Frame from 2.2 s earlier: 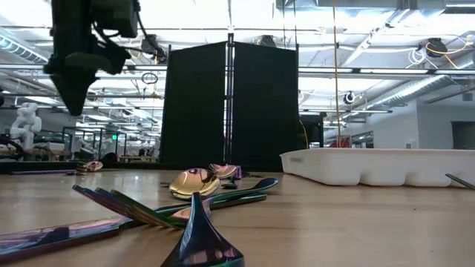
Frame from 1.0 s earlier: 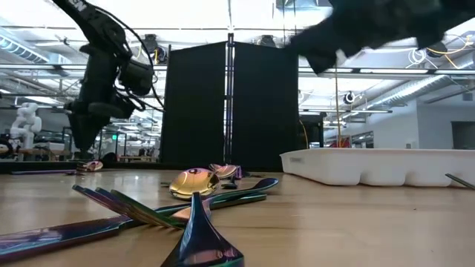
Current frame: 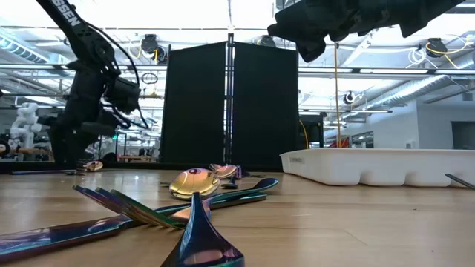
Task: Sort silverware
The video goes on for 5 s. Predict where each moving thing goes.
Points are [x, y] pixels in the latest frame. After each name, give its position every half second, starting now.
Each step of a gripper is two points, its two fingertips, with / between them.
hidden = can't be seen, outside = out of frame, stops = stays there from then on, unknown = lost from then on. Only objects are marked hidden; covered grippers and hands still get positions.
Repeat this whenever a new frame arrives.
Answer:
iridescent table knife: [53, 172] [53, 172] [53, 172] [53, 172] [50, 172] [39, 173] stops
robot's left gripper: [60, 164]/[70, 167] [62, 169]/[72, 171] [65, 173]/[71, 174] [66, 174]/[70, 174] [54, 170]/[58, 171] [37, 170]/[42, 170] [43, 171]/[48, 172] [44, 171]/[52, 173] [48, 172]/[55, 173] [50, 172]/[53, 173] [19, 163]/[23, 163]
robot's right gripper: [277, 20]/[272, 29] [271, 30]/[267, 37] [271, 30]/[267, 37] [271, 29]/[267, 37] [271, 29]/[267, 37] [272, 31]/[268, 38] stops

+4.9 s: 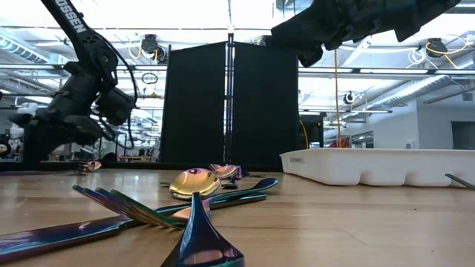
iridescent table knife: [36, 173] [36, 173] [36, 173] [36, 173] [35, 173] [35, 173] [34, 174] [34, 174] [34, 174] [37, 174] [52, 175]
iridescent fork: [79, 170] [79, 170] [79, 170] [79, 170] [79, 170] [79, 170] [79, 170] [79, 170] [79, 170] [83, 170] [101, 169]
robot's left gripper: [21, 163]/[24, 164] [21, 164]/[25, 164] [30, 164]/[36, 165] [40, 167]/[48, 169] [25, 167]/[33, 168] [17, 173]/[24, 175] [13, 170]/[15, 171] [9, 162]/[12, 163] [18, 161]/[20, 162] [17, 170]/[19, 171] [52, 177]/[55, 177]
robot's right gripper: [273, 34]/[269, 41] [273, 33]/[269, 41] [273, 33]/[269, 41] [274, 32]/[270, 40] [274, 32]/[270, 40] [275, 30]/[270, 39] [275, 30]/[270, 39] [275, 30]/[270, 39] [275, 30]/[270, 39] [275, 30]/[270, 39] [272, 22]/[267, 30]

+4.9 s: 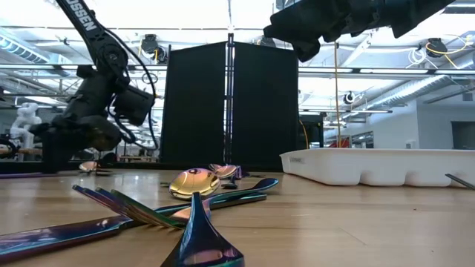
iridescent table knife: [50, 175] [59, 175] [94, 176] [113, 175] [125, 175] stops
iridescent fork: [99, 169] [108, 169] [141, 168] [146, 169] stops
robot's left gripper: [50, 177]/[53, 177] [58, 179]/[60, 179] [122, 171]/[123, 170] [157, 138]/[157, 137] [153, 151]/[153, 151] [153, 158]/[153, 158] [141, 167]/[141, 168] [136, 171]/[135, 173] [138, 175]/[137, 178] stops
robot's right gripper: [272, 22]/[267, 31] [269, 13]/[264, 21] [261, 23]/[260, 27] [256, 74]/[256, 77] [247, 103]/[247, 104] [270, 99]/[269, 99] [274, 102]/[274, 102] stops

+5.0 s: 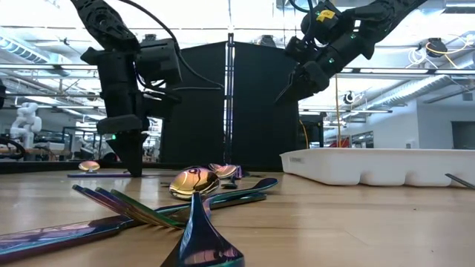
robot's left gripper: [137, 176]/[135, 179] [136, 178]/[135, 179] [137, 178]/[135, 179] [137, 178]/[136, 179] [138, 175]/[137, 176] [135, 172]/[135, 172] [134, 166]/[134, 166] [118, 165]/[116, 165] [124, 177]/[121, 179] [122, 180]/[121, 180] [123, 175]/[123, 175]

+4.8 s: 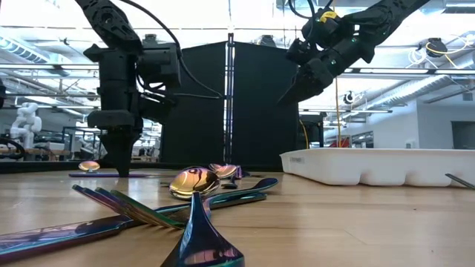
iridescent table knife: [127, 175] [126, 174] [124, 175] [123, 176] [122, 175] [121, 175] [120, 175] [120, 175] [128, 175] [137, 174] [138, 174]
robot's left gripper: [122, 179]/[122, 179] [123, 174]/[123, 174] [124, 173]/[123, 173] [133, 160]/[133, 160] [118, 160]/[118, 160] [120, 137]/[119, 137] [123, 132]/[123, 132] [123, 132]/[123, 132] [117, 154]/[116, 153] [112, 168]/[110, 169] [106, 174]/[104, 174]
robot's right gripper: [278, 104]/[277, 105] [278, 104]/[277, 104] [265, 100]/[263, 103] [215, 133]/[214, 135] [160, 145]/[161, 145] [137, 161]/[139, 161] [138, 174]/[140, 173] [142, 177]/[143, 176] [145, 178]/[145, 178] [150, 166]/[150, 166] [147, 161]/[147, 161]

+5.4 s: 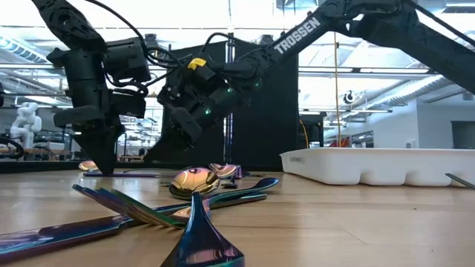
robot's left gripper: [103, 179]/[101, 180] [119, 172]/[117, 172] [117, 171]/[112, 173] [107, 180]/[101, 182] [102, 181]/[101, 182] [100, 180]/[100, 180] [100, 178]/[100, 178] [123, 140]/[123, 140] [132, 121]/[132, 121] [149, 150]/[139, 154] [150, 166]/[137, 169]
robot's right gripper: [149, 150]/[149, 150] [166, 142]/[166, 142] [168, 144]/[168, 144] [170, 147]/[170, 147] [170, 147]/[170, 147] [188, 149]/[188, 149] [198, 160]/[198, 160] [211, 128]/[211, 128] [227, 122]/[227, 122] [218, 116]/[218, 116] [230, 130]/[230, 130]

